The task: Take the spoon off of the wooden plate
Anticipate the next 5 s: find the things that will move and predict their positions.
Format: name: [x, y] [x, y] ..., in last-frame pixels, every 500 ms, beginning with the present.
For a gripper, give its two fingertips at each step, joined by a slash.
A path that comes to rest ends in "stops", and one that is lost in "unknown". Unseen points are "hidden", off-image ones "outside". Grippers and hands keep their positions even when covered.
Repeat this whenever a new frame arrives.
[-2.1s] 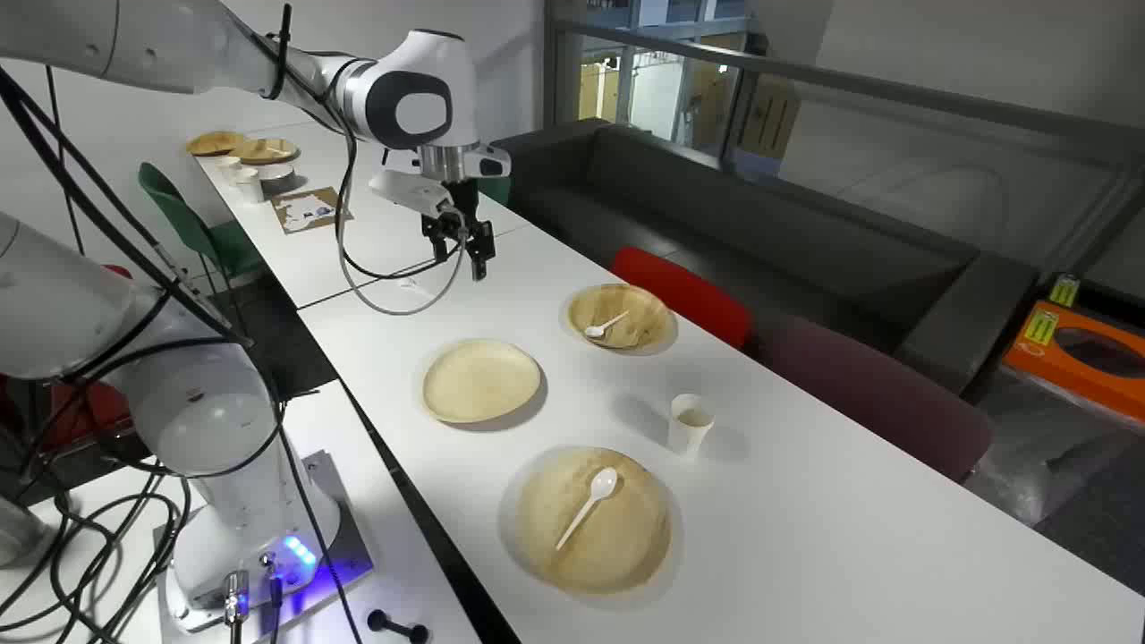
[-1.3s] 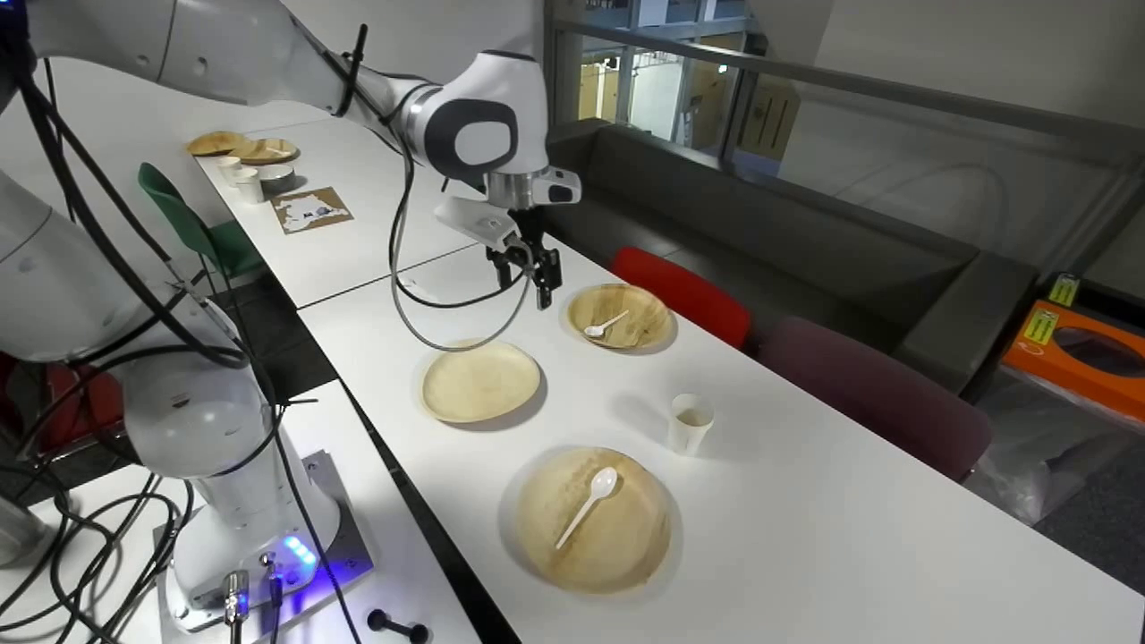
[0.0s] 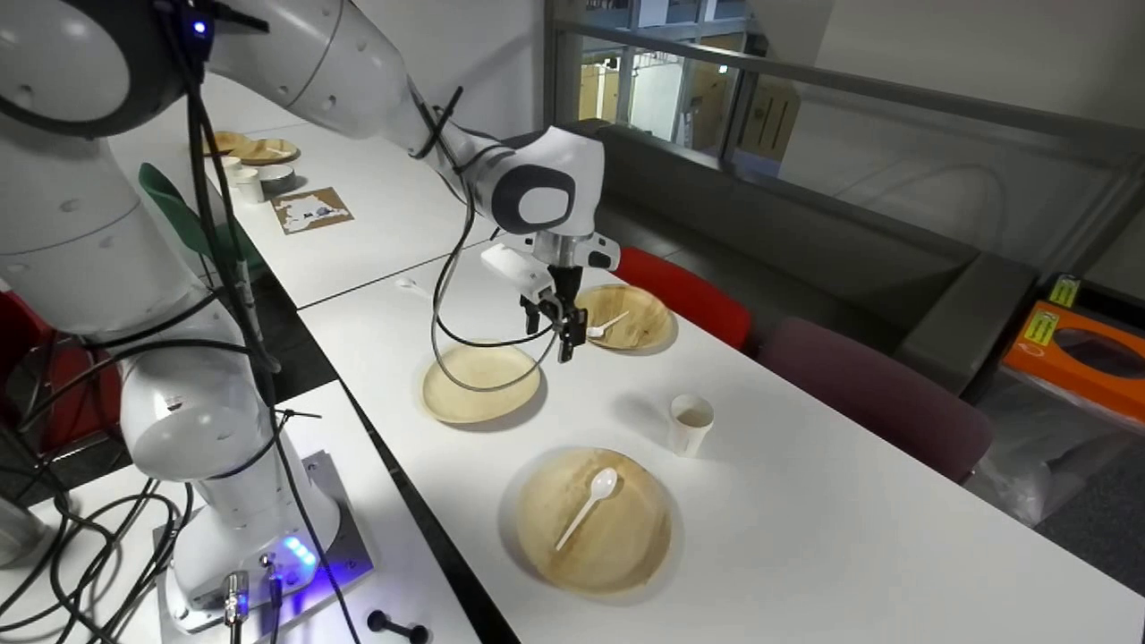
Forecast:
gripper: [565, 361]/[534, 336] [612, 404]/[578, 380] [632, 413]/[594, 390] [631, 424]/[591, 402] [631, 478]/[588, 456] [622, 509]/[579, 483] [615, 514]/[573, 487] [603, 517]/[578, 500] [604, 518]/[580, 502] stops

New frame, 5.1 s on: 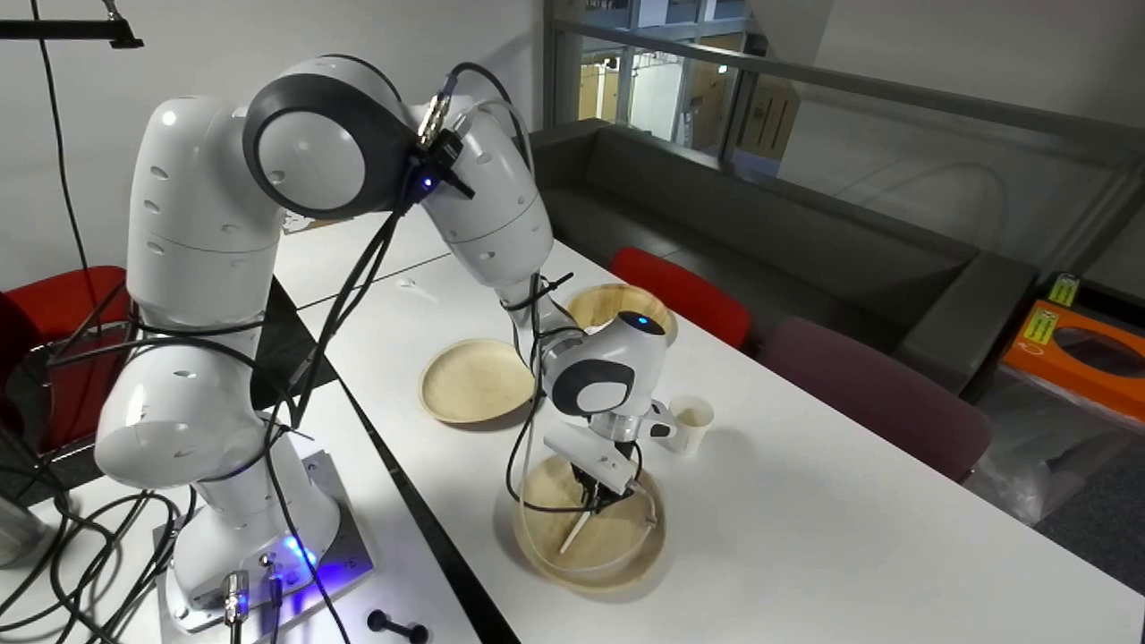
white plastic spoon: [587, 513] [587, 512] [586, 477] [584, 440] [583, 411] [583, 402] [589, 402] [595, 400] [600, 399] stops
gripper: [597, 513]/[588, 507] [595, 511]/[590, 508] [601, 502]/[596, 498] [604, 460]/[599, 457] [589, 399]/[584, 397] [588, 393]/[584, 390] [595, 401]/[592, 399] [600, 397]/[596, 394] [605, 401]/[602, 398] [607, 404]/[603, 401] [614, 410]/[598, 396]

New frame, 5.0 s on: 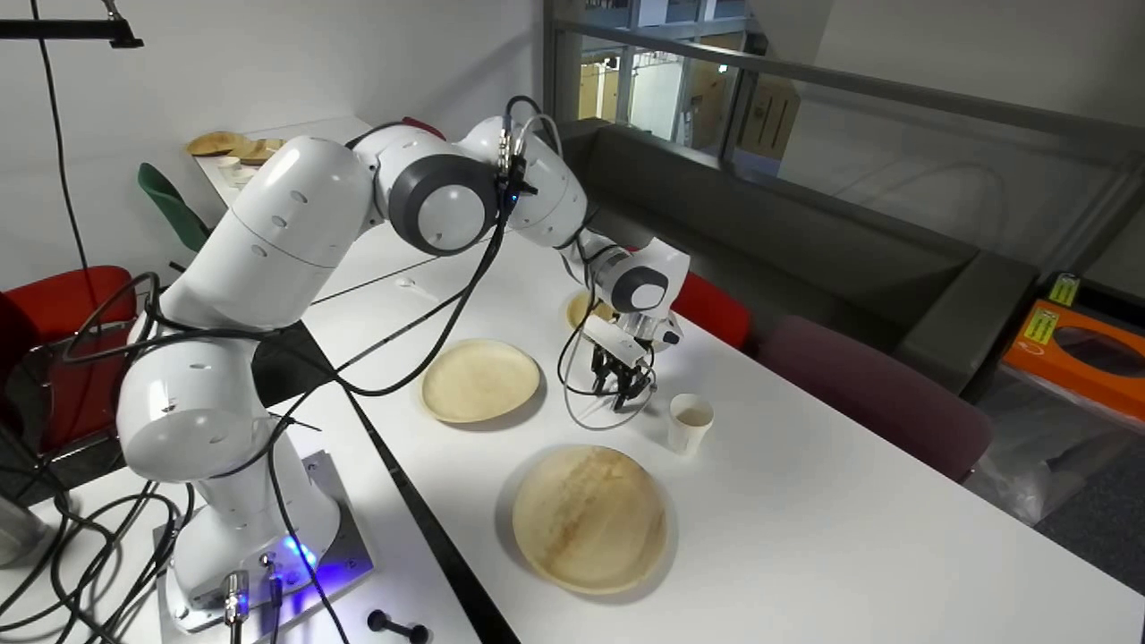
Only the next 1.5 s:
gripper: [614, 410]/[598, 396] [618, 397]/[587, 373] [593, 379]/[561, 354] [564, 369]/[528, 345]

